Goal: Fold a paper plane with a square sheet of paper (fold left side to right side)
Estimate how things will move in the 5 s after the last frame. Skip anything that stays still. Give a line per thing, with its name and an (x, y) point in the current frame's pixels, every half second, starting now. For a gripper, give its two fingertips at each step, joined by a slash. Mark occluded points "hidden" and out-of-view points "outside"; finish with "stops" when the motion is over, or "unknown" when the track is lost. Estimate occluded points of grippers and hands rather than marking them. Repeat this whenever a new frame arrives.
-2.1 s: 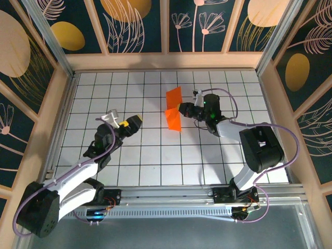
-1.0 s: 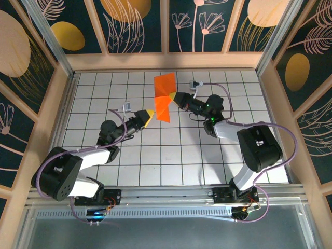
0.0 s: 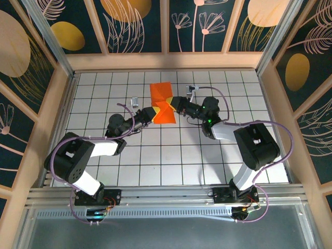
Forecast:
orange paper sheet: (163, 103) (159, 107) (152, 114) (150, 131) (157, 135) (162, 135) stops
robot's left gripper: (159, 110)/(159, 109) (156, 110)/(156, 110) (152, 119)/(152, 119) (149, 135)/(149, 135) (159, 139)/(161, 139) (165, 140)/(173, 140) (160, 129)/(169, 127) (144, 130)/(150, 126) (144, 130)/(150, 126) (147, 134)/(152, 131) (152, 137)/(157, 135)
robot's right gripper: (167, 100)/(167, 101) (178, 100)/(186, 103) (200, 105)/(217, 110) (208, 109)/(225, 115) (209, 111)/(225, 117) (206, 111)/(222, 117) (195, 118)/(203, 121) (174, 131)/(175, 131) (169, 134)/(169, 134) stops

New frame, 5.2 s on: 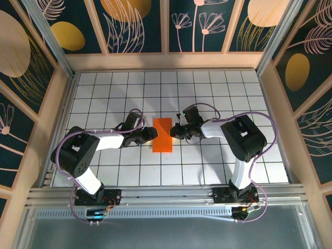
robot's left gripper: (152, 137)/(157, 135) (155, 136)/(159, 134) (157, 133)/(157, 133) (157, 133)/(157, 133) (157, 133)/(157, 133) (157, 133)/(157, 133) (150, 132)/(155, 129) (153, 126)/(154, 125) (164, 130)/(164, 129) stops
robot's right gripper: (170, 135)/(170, 135) (170, 135)/(170, 135) (170, 130)/(174, 130) (165, 145)/(177, 138) (162, 154)/(173, 142) (158, 147)/(164, 139) (162, 143)/(162, 143) (162, 144)/(162, 144) (162, 148)/(162, 148) (165, 146)/(165, 146) (168, 143)/(168, 143)

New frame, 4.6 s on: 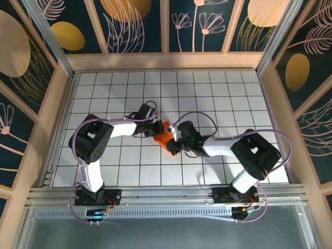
robot's left gripper: (163, 132)/(163, 132) (163, 131)/(163, 131) (164, 131)/(164, 131) (164, 131)/(164, 131) (162, 123)/(163, 123) (158, 136)/(158, 136) (163, 136)/(163, 136) (163, 139)/(163, 138) stops
robot's right gripper: (166, 145)/(166, 145) (169, 142)/(169, 142) (170, 142)/(170, 141) (170, 142)/(170, 142) (169, 143)/(170, 142) (168, 142)/(170, 142) (168, 142)/(169, 142) (168, 142)/(169, 142) (168, 142)/(169, 142) (168, 142)/(169, 142) (168, 137)/(174, 135)

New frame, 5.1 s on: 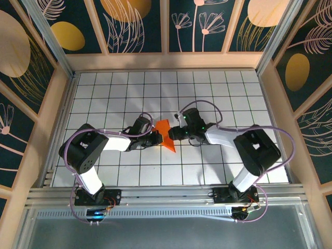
robot's left gripper: (162, 140)/(162, 140) (162, 140)/(162, 140) (162, 140)/(162, 140) (162, 140)/(162, 140) (162, 140)/(162, 140) (161, 139)/(161, 139) (163, 139)/(163, 139) (168, 144)/(168, 144) (169, 145)/(169, 145) (168, 144)/(168, 144) (161, 138)/(161, 138)
robot's right gripper: (170, 134)/(175, 133) (170, 146)/(170, 146) (170, 151)/(170, 151) stops

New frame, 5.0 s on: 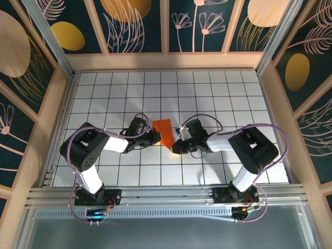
orange paper sheet: (164, 133) (164, 133) (164, 133) (164, 133) (164, 133) (164, 133) (164, 133) (164, 133) (164, 132) (165, 127) (166, 125)
robot's left gripper: (161, 138)/(161, 138) (151, 133)/(151, 133) (161, 138)/(161, 138) (167, 140)/(167, 140) (166, 140)/(166, 140) (166, 140)/(166, 140) (166, 140)/(166, 140) (166, 140)/(166, 140) (166, 140)/(166, 140) (168, 134)/(168, 134) (161, 123)/(165, 122)
robot's right gripper: (172, 152)/(172, 152) (172, 152)/(172, 152) (172, 152)/(172, 152) (172, 151)/(172, 151) (172, 151)/(172, 151) (178, 156)/(178, 156) (170, 150)/(170, 150) (167, 147)/(167, 147) (172, 151)/(172, 151) (179, 139)/(185, 139) (176, 130)/(183, 129)

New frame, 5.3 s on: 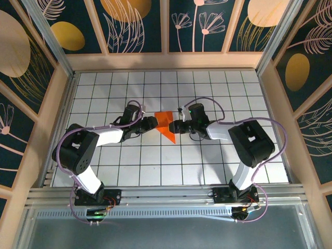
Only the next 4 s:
robot's left gripper: (152, 125)/(157, 123) (150, 125)/(156, 122) (152, 125)/(157, 121) (157, 120)/(160, 118) (158, 120)/(158, 120) (160, 120)/(160, 120) (160, 121)/(161, 120) (160, 121)/(161, 121) (155, 121)/(159, 118)
robot's right gripper: (169, 127)/(175, 127) (169, 126)/(171, 126) (171, 125)/(171, 125) (172, 124)/(172, 124) (175, 122)/(181, 121) (166, 139)/(174, 135) (168, 141)/(175, 137) (170, 140)/(174, 138) (172, 139)/(172, 139)

